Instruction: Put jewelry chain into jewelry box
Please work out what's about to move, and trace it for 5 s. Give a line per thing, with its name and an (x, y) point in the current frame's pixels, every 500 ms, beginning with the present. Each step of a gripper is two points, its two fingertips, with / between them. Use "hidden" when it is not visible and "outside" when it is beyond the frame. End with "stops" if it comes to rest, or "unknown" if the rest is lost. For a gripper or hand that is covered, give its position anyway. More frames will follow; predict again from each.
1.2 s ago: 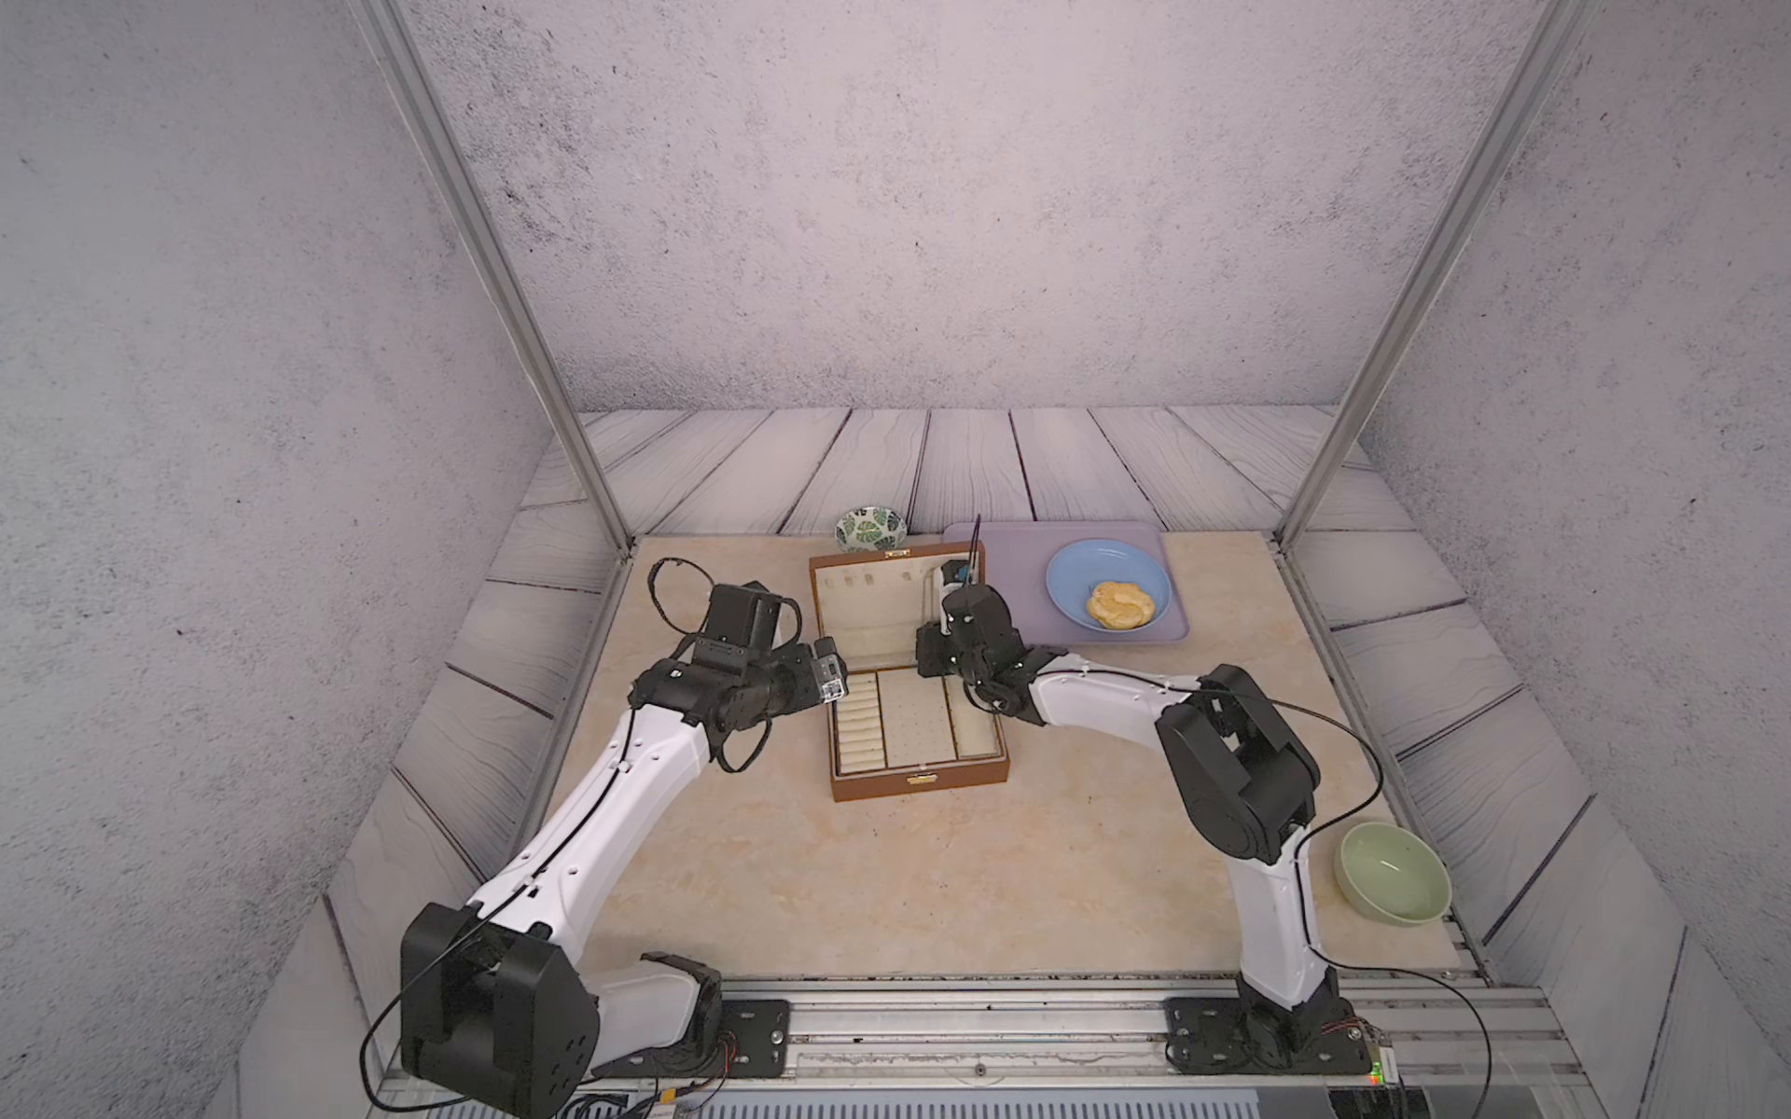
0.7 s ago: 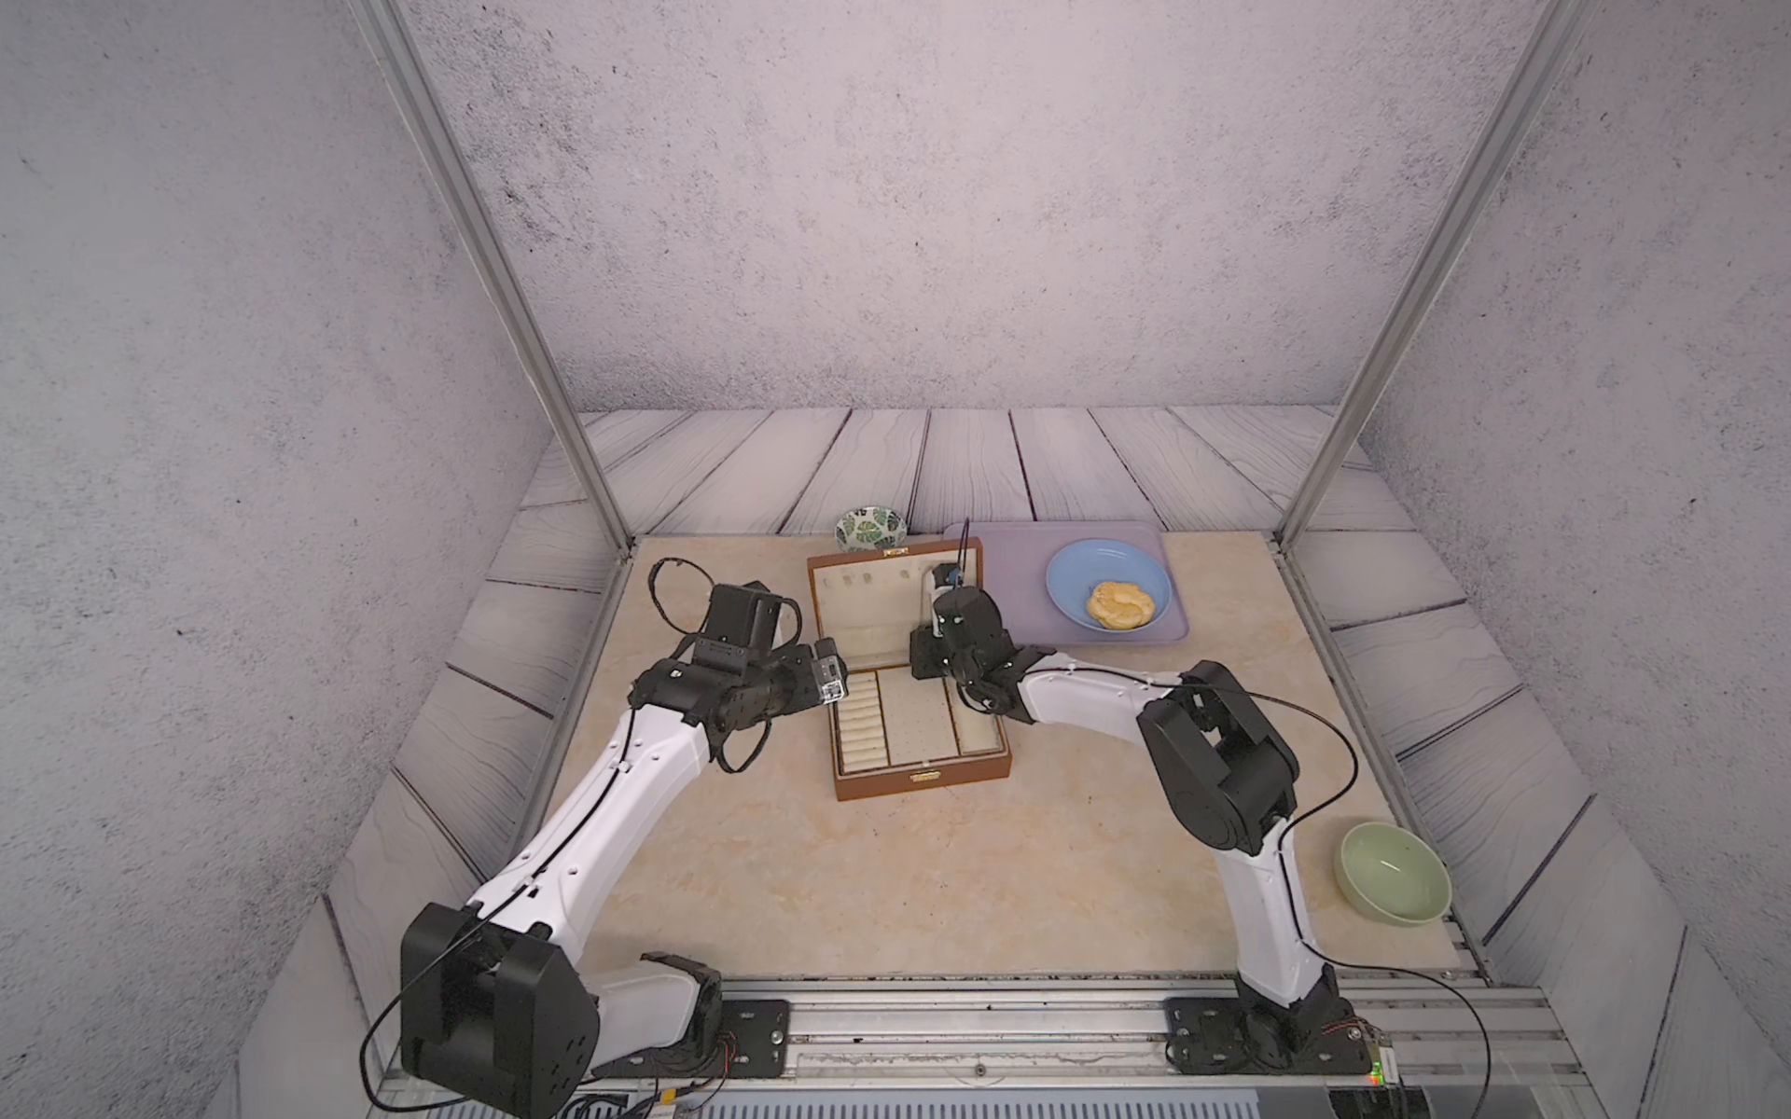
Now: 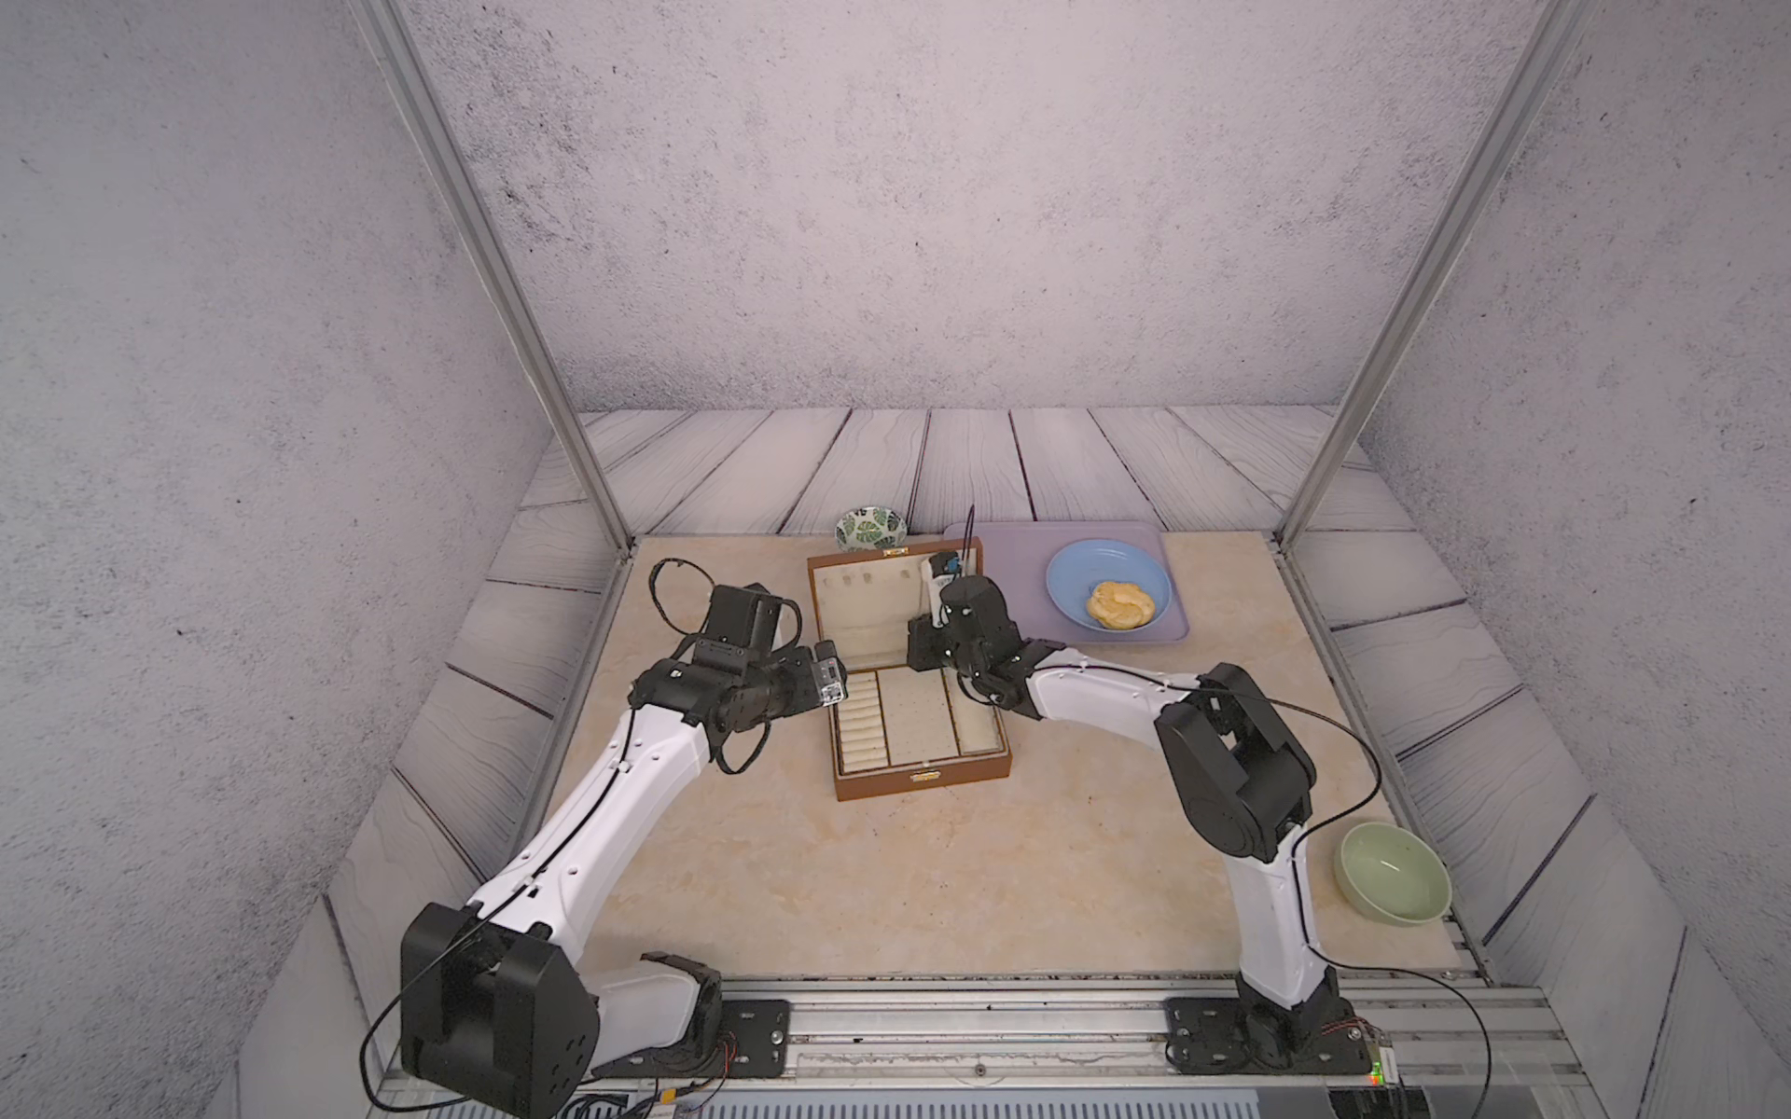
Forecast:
robot's left gripper: (776, 696)/(844, 673) (776, 696)/(844, 673) (776, 696)/(844, 673) (775, 696)/(843, 673) (776, 694)/(840, 667) (830, 674)/(861, 635) (865, 649)/(881, 616) (873, 637)/(883, 607) (881, 641)/(888, 615) (883, 639)/(888, 622) (886, 632)/(886, 631)
robot's right gripper: (909, 625)/(910, 624) (894, 599)/(895, 599) (892, 612)/(898, 611) (891, 618)/(905, 616) (898, 617)/(919, 613) (929, 645)/(952, 637) (951, 699)/(967, 691) (954, 707)/(968, 700) (960, 720)/(971, 714) stops

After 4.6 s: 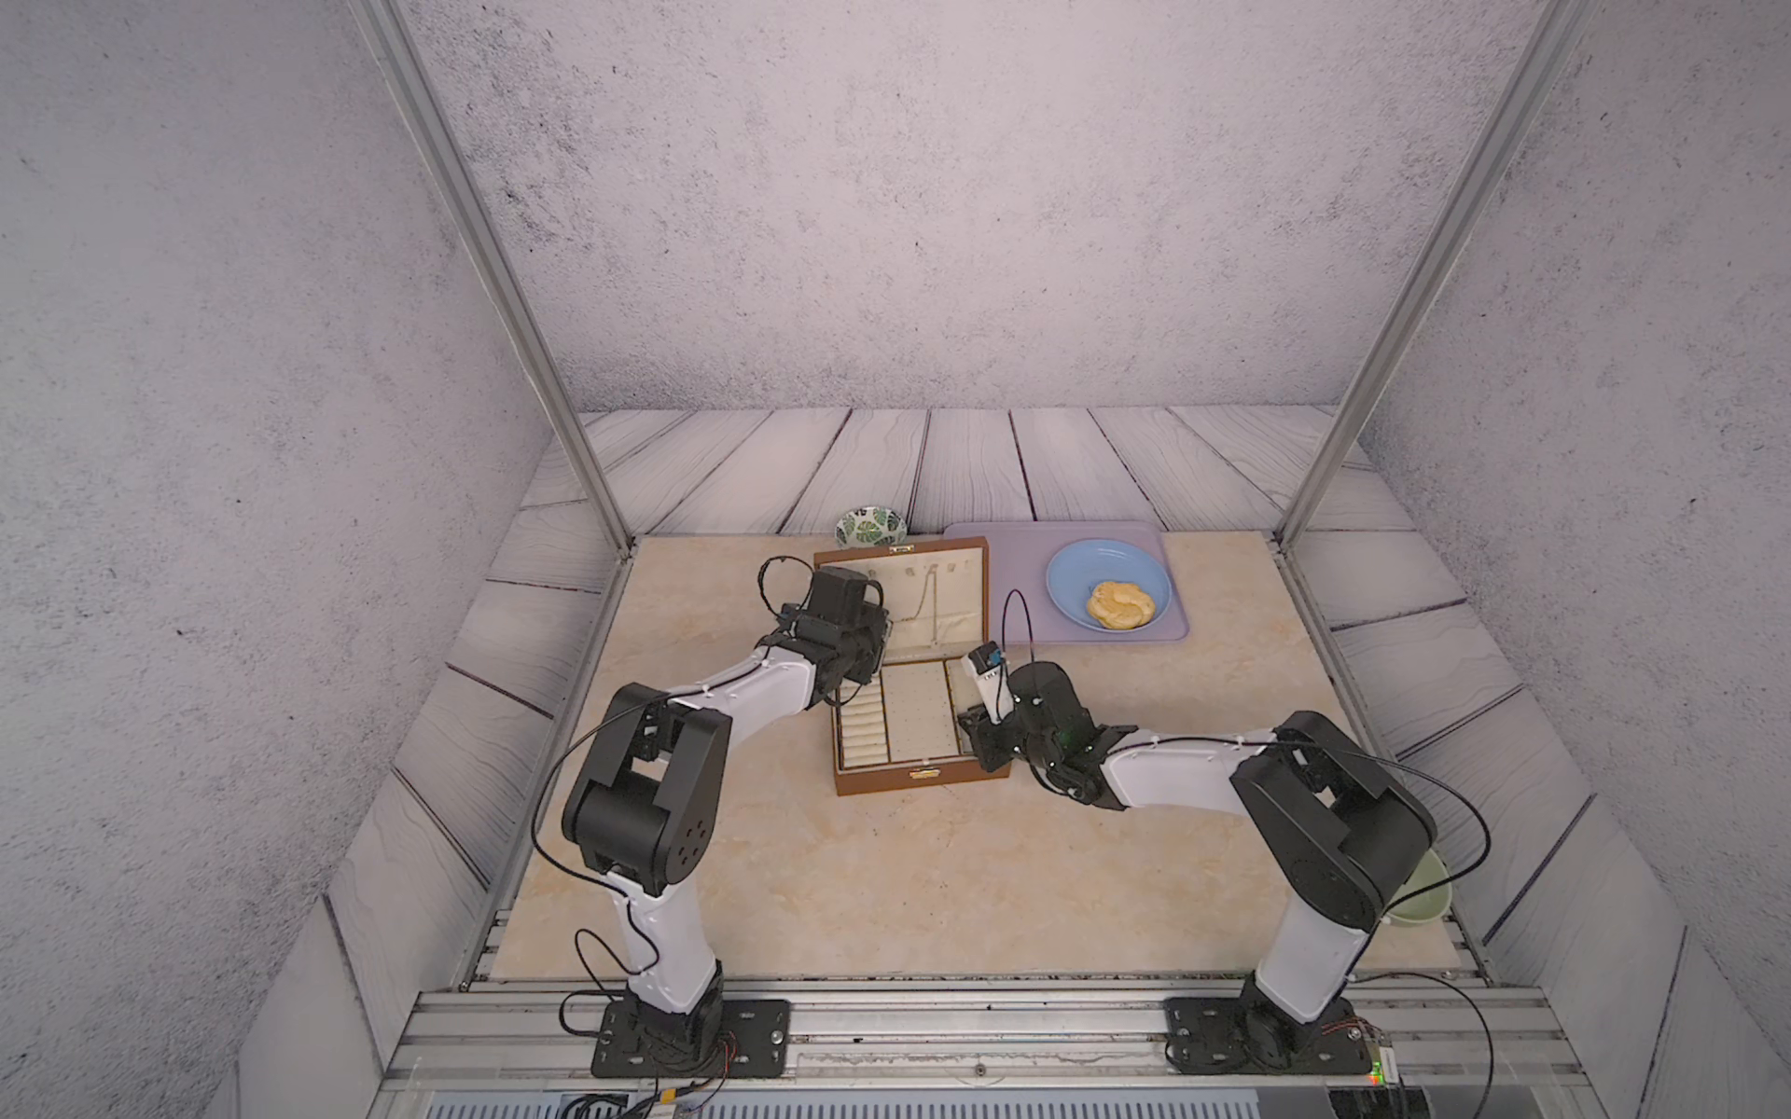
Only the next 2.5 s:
robot's left gripper: (884, 638)/(887, 624) (886, 633)/(886, 632) (888, 628)/(888, 627) (867, 626)/(880, 602) (708, 650)/(774, 608) (661, 706)/(730, 692)
robot's right gripper: (959, 720)/(970, 714) (959, 720)/(970, 714) (959, 721)/(970, 714) (960, 684)/(981, 674) (1033, 634)/(1106, 620) (1172, 670)/(1246, 673)

